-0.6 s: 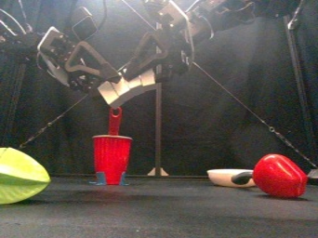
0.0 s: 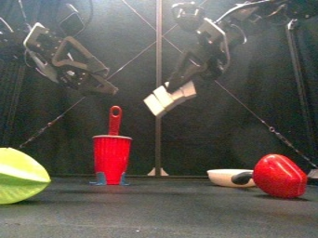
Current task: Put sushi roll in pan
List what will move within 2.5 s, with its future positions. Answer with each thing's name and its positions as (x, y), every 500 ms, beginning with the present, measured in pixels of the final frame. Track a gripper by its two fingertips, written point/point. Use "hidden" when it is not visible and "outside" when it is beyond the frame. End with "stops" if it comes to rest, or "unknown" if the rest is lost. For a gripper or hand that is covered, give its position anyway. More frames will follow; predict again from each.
white segmented sushi roll: (169, 98) (203, 120) (230, 138) (231, 143) (232, 155) (233, 155)
left gripper: (109, 71)/(118, 90) (102, 73)/(112, 92) (97, 75)/(107, 94) (96, 77)/(106, 96) stops
right gripper: (168, 91)/(166, 87) (201, 115)/(199, 111) (228, 134)/(225, 130) (228, 139)/(226, 134) (228, 152)/(226, 147) (230, 152)/(225, 147)

